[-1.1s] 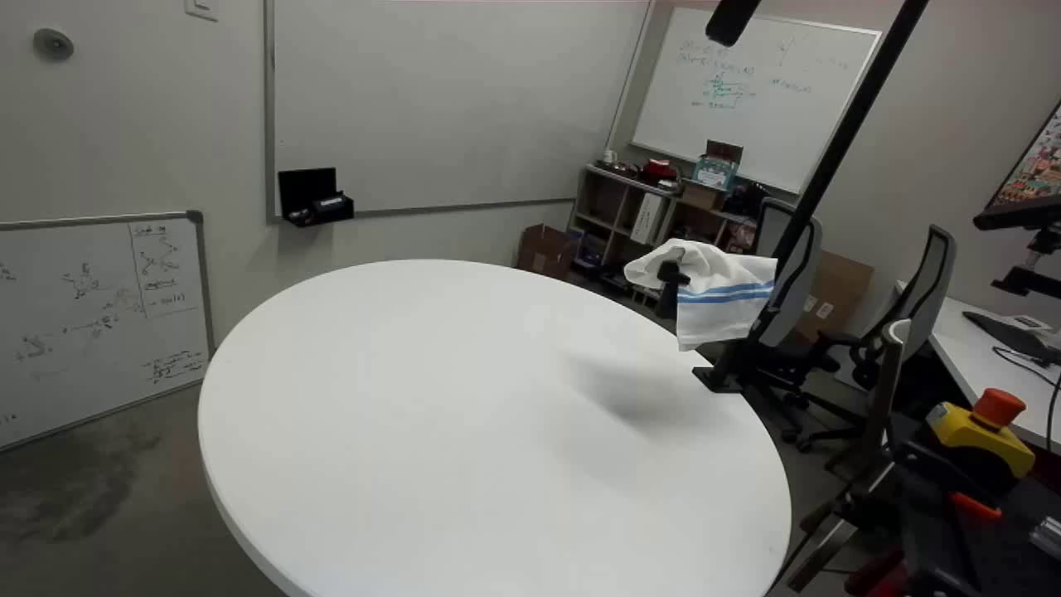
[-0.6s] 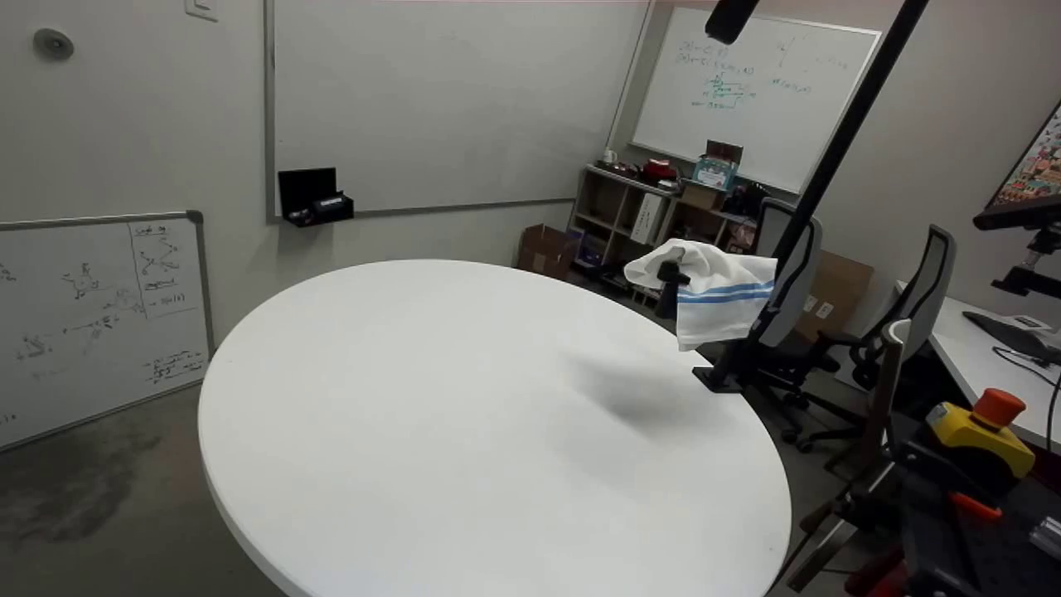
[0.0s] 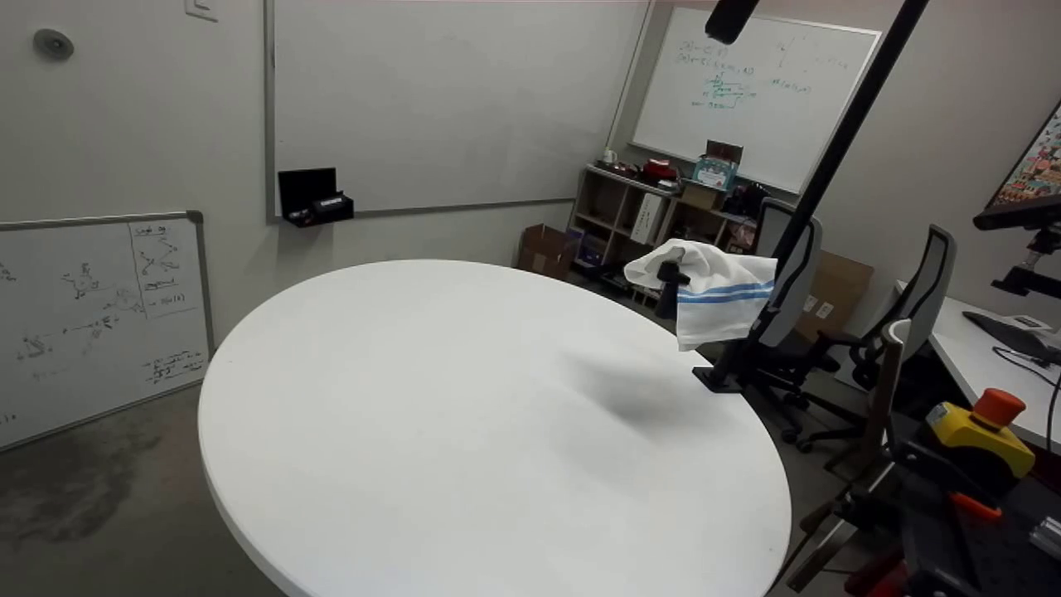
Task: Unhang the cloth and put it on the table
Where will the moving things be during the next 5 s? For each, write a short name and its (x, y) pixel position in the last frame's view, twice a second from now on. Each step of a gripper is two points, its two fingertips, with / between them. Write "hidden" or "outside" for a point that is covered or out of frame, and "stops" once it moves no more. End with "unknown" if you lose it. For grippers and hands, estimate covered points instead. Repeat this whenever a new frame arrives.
gripper: (717, 34)/outside (717, 34)/outside (718, 37)/outside (708, 54)/(701, 27) (709, 129)/(686, 119) (736, 179)/(702, 175) (762, 209)/(719, 206) (756, 221)/(713, 222) (735, 234)/(694, 237) (711, 231)/(670, 234) (695, 244)/(661, 250)

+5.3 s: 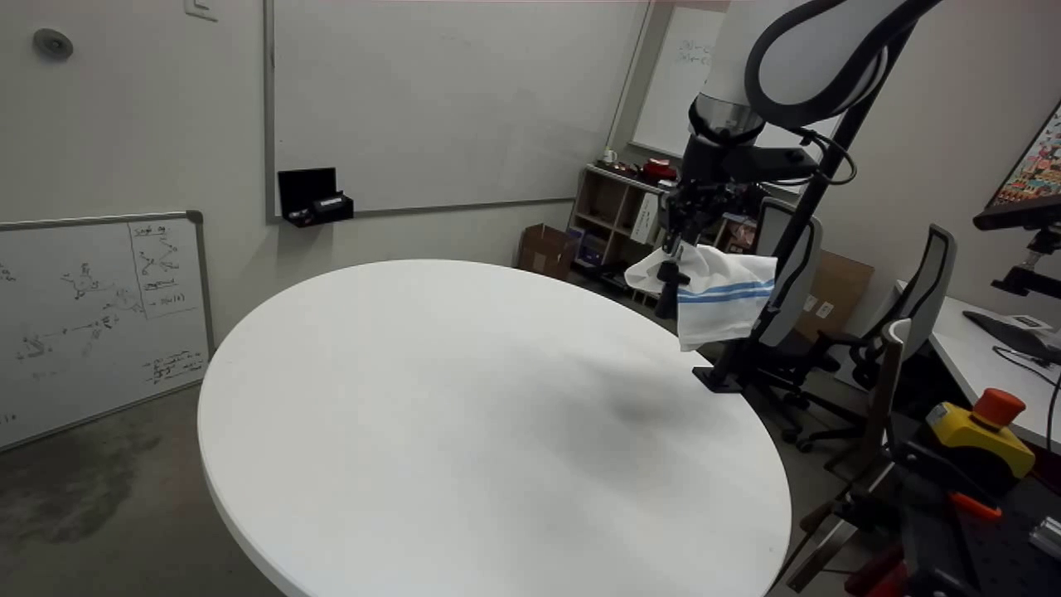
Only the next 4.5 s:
white cloth with blue stripes: (708, 287) (705, 281) (680, 240) (644, 193) (657, 257) (670, 320) (672, 370) (657, 409) (641, 485) (640, 486)
gripper: (685, 251)/(667, 255) (679, 249)/(675, 250) (675, 200)/(671, 201) (676, 131)/(673, 131) (681, 128)/(678, 128) (697, 223)/(695, 223) (690, 299)/(688, 301) (673, 326)/(670, 328) (668, 337)/(648, 356) (653, 305)/(608, 328)

